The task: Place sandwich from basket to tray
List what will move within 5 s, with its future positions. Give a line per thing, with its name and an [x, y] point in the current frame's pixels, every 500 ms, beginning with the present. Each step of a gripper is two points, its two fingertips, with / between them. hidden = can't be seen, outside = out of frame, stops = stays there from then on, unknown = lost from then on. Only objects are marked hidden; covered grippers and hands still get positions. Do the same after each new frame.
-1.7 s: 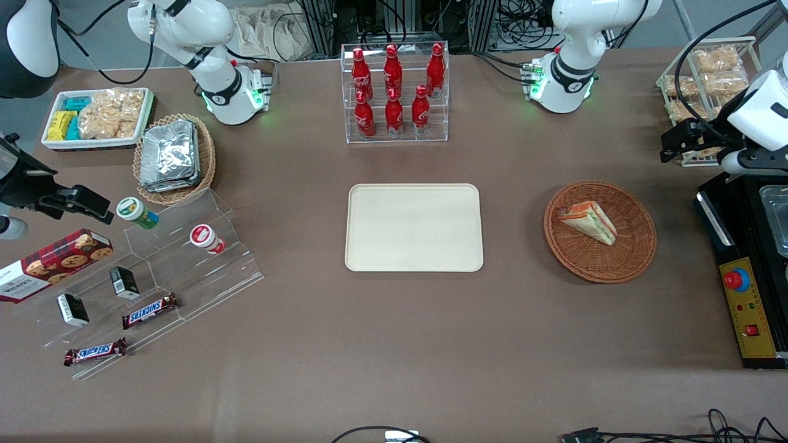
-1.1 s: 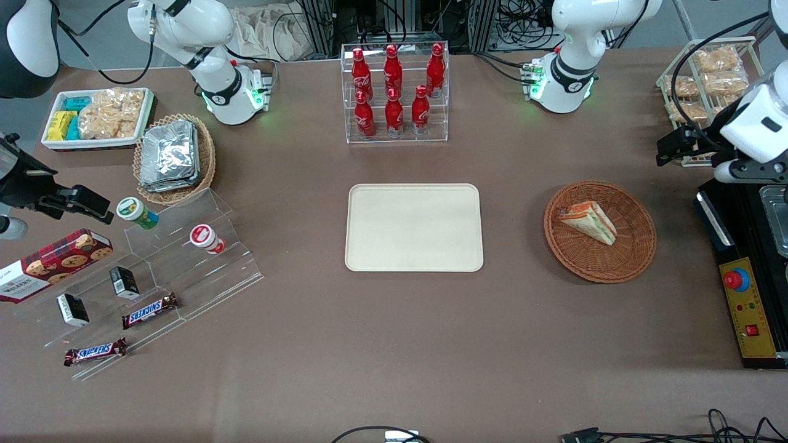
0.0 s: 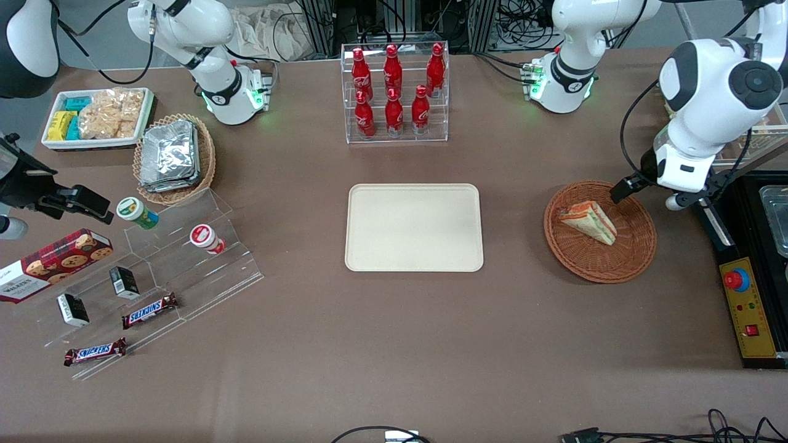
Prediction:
wrapped triangular sandwich: [590, 221] [590, 221] [590, 221] [590, 221] [590, 221] [590, 221] [596, 221] [607, 219] [612, 217] [575, 220] [531, 224]
gripper: [615, 199]/[647, 183] [607, 208]/[631, 188] [595, 220]/[615, 198] [587, 223]/[605, 201] [579, 226]/[595, 205] [582, 221]/[588, 214] [589, 216]/[593, 213] [602, 202]/[608, 200] [608, 201]/[615, 201] [573, 200]/[580, 201] [518, 200]/[525, 202]

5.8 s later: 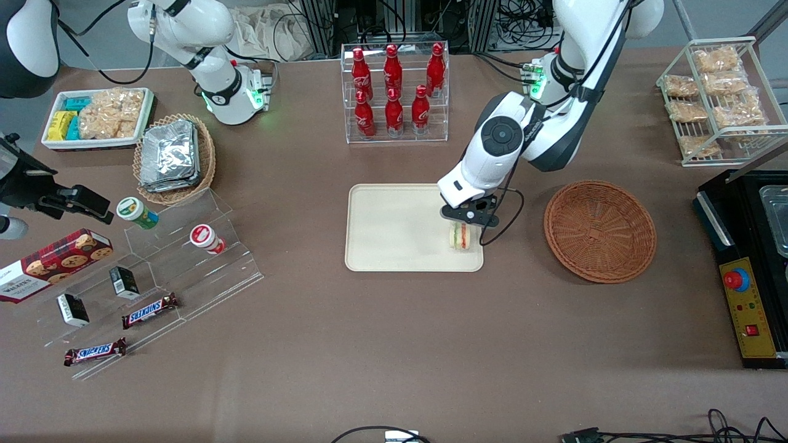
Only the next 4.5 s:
gripper: [459, 208]/[465, 209] [446, 209]/[452, 210] [448, 210]/[454, 211] [441, 207]/[462, 212] [441, 214]/[473, 217] [483, 227]/[519, 224] [532, 246]/[570, 237] [561, 251]/[599, 239] [597, 242]/[639, 231] [644, 212]/[691, 209]

